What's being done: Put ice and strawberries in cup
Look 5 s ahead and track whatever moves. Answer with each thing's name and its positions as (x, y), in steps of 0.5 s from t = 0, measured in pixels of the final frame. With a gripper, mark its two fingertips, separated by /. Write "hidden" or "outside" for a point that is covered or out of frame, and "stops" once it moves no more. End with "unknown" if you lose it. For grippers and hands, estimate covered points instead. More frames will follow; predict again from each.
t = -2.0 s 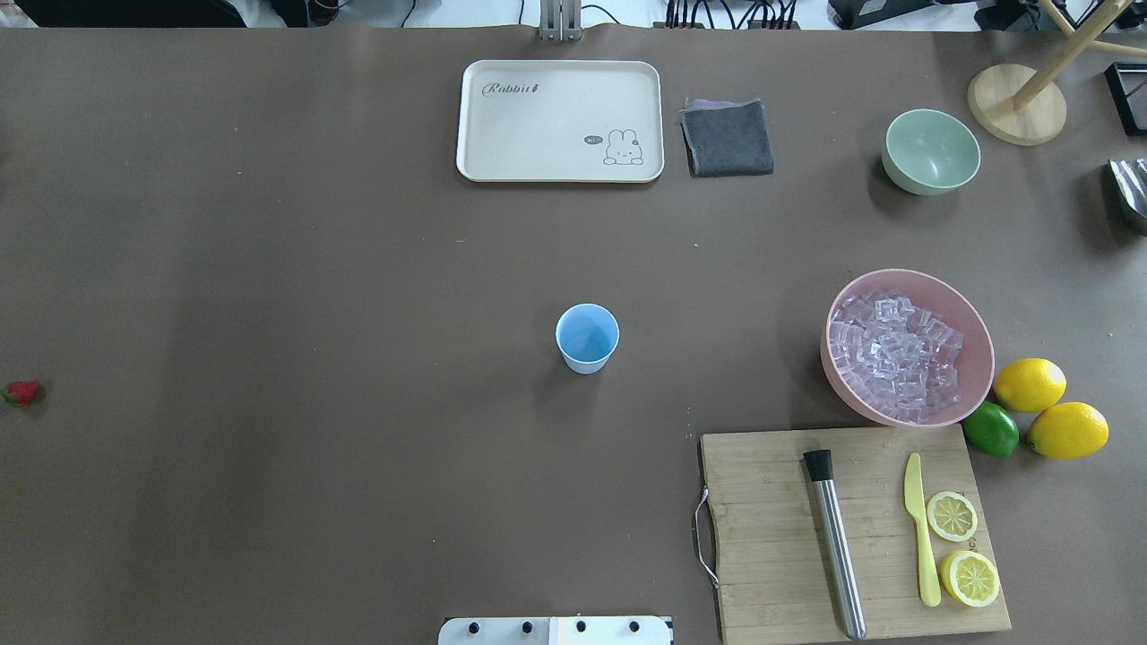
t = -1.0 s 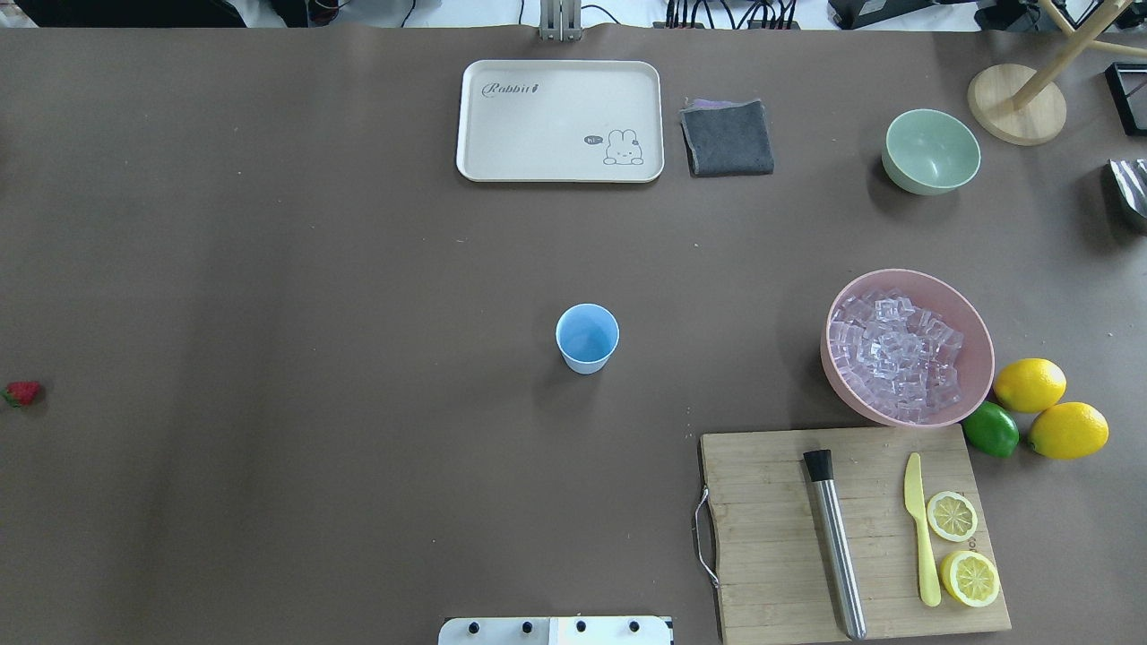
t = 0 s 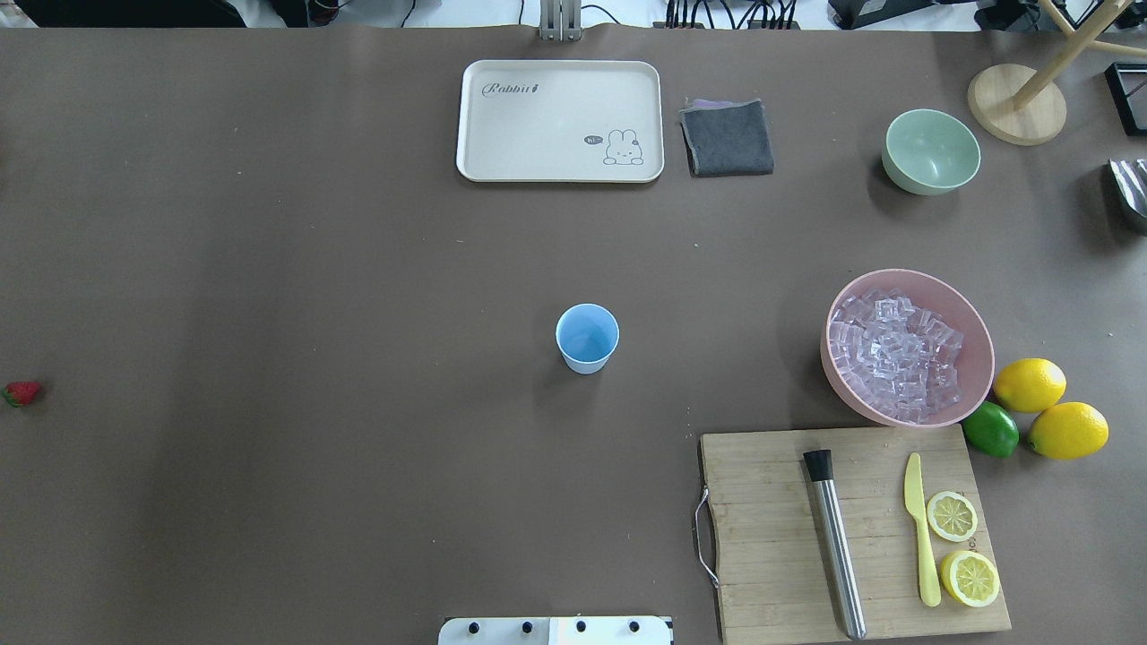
clear ice cube: (909, 351) (909, 351) (909, 351) (909, 351) (909, 351) (909, 351) (909, 351) (909, 351) (909, 351) (909, 351) (895, 330)
robot's right gripper: outside outside outside (1131, 237)/outside (967, 243)/(1039, 251) (901, 284)/(971, 294) (877, 310)/(941, 319) (867, 331)/(923, 335) (876, 344)/(931, 344) (874, 346)/(925, 346) (885, 340)/(916, 340)

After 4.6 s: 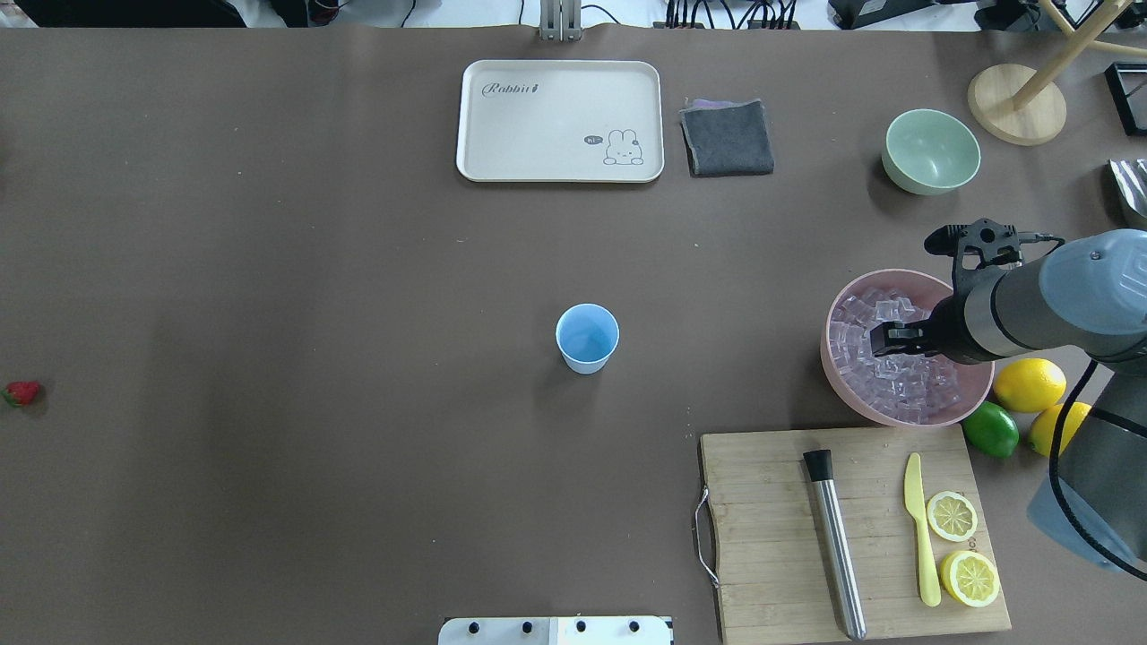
clear ice cube: (909, 351) (890, 323) (871, 295) (735, 283) (652, 287) hidden hidden (591, 344) stops
robot's right gripper: (875, 347)/(923, 346) (889, 333)/(921, 333) (852, 294)/(885, 295) (712, 279)/(746, 277) (596, 299)/(630, 297) (564, 313)/(597, 313) (552, 317)/(593, 318) (550, 304)/(623, 307) (683, 285)/(755, 280) (776, 281)/(845, 273) (833, 283)/(902, 276)

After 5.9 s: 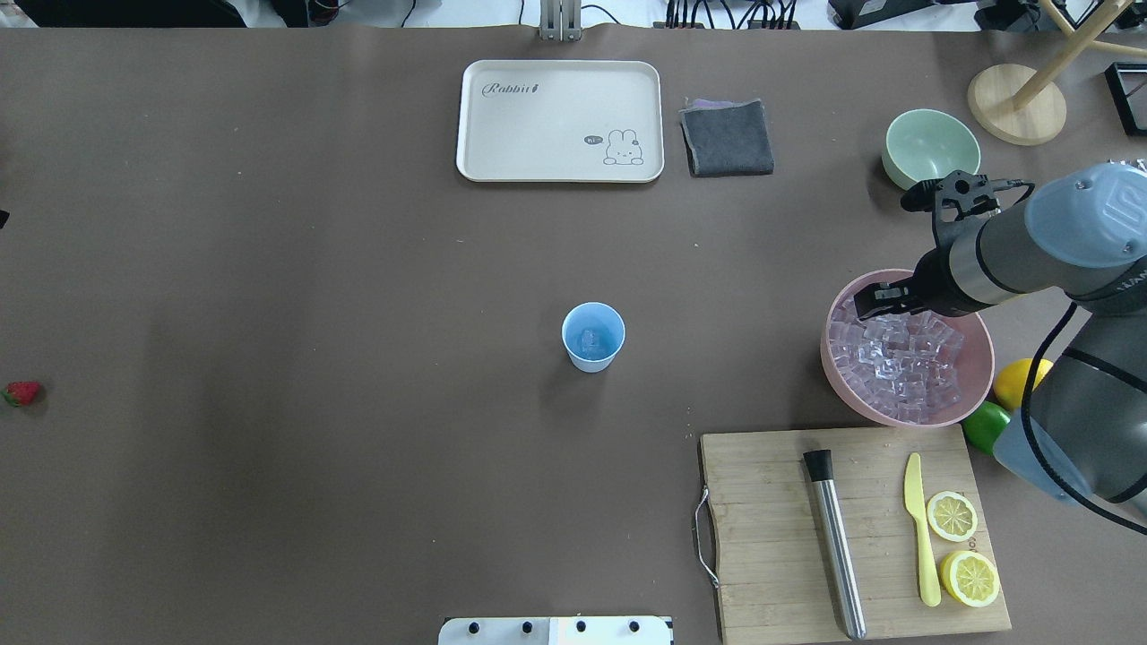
clear ice cube: (875, 326) (875, 326) (875, 324) (881, 299) (797, 269) (719, 280) (634, 301) (597, 317) (584, 327) stops
robot's left gripper: outside outside outside/(0, 229) outside/(5, 233) outside/(7, 233) outside/(8, 232) outside/(9, 232) outside/(14, 236) outside/(18, 239) outside/(19, 239) outside/(10, 249)
robot's right gripper: (858, 311)/(910, 304) (856, 322)/(896, 316) (869, 316)/(886, 314) (871, 297)/(888, 295) (790, 263)/(808, 261) (705, 275)/(724, 274) (624, 298)/(643, 297) (576, 308)/(595, 308) (575, 311)/(595, 311) (601, 302)/(670, 304) (761, 252)/(838, 237)

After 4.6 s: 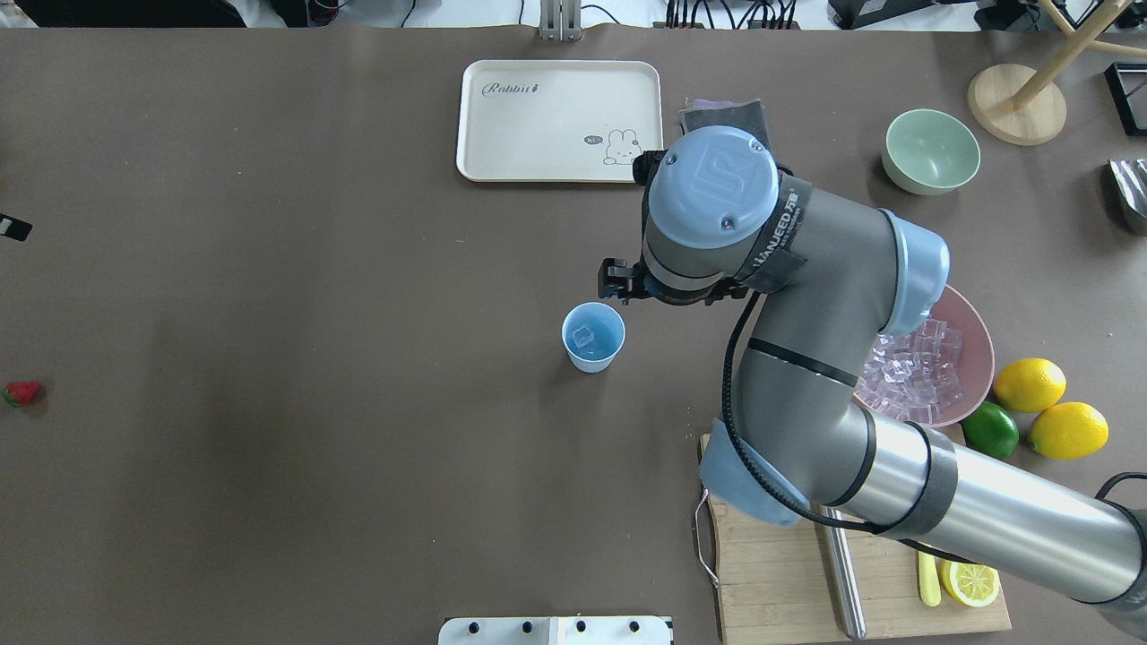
robot's left gripper: outside/(18, 239) outside/(5, 255) outside outside outside outside outside/(31, 384) outside/(36, 401) (11, 385)/(40, 405) (33, 387)/(48, 399) (152, 317)/(166, 322)
robot's right gripper: (632, 294)/(707, 293) (813, 232)/(889, 215) (1061, 220)/(1130, 194) outside outside outside outside stops

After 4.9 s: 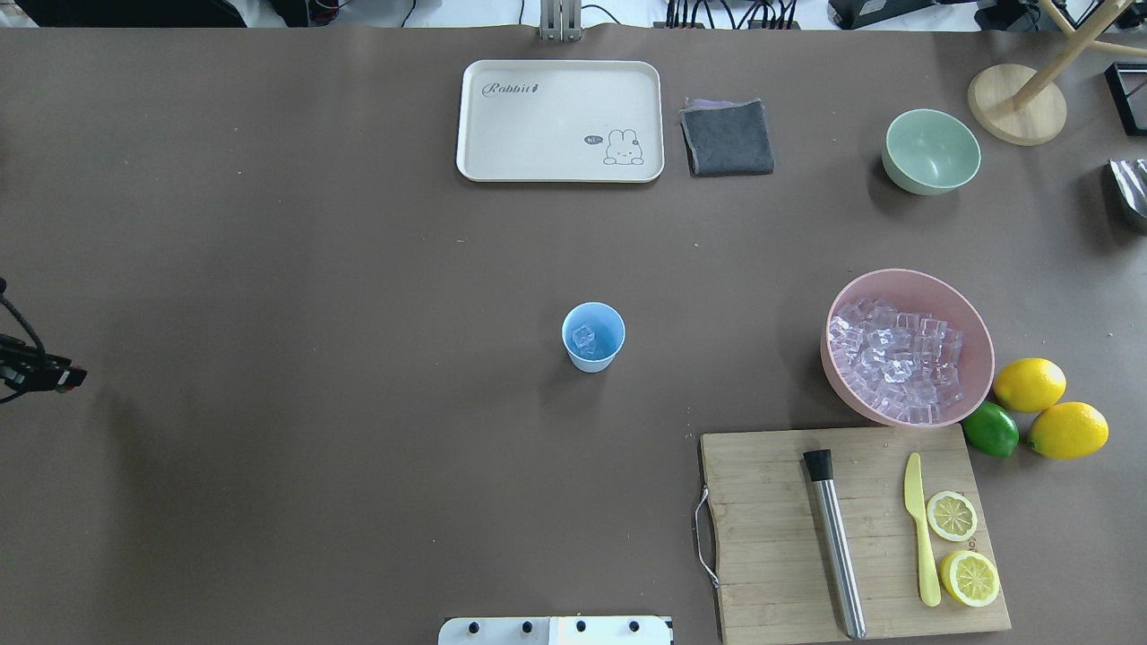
red strawberry: hidden hidden (521, 340) (549, 341) (577, 342) (602, 342) stops
robot's left gripper: (117, 336)/(131, 344) (337, 294)/(352, 295) (523, 337)/(541, 336) (584, 322)/(605, 321) (595, 314)/(616, 313) (577, 312)/(626, 309) (494, 278)/(551, 276) (275, 204)/(323, 213) (46, 177)/(84, 203) outside outside

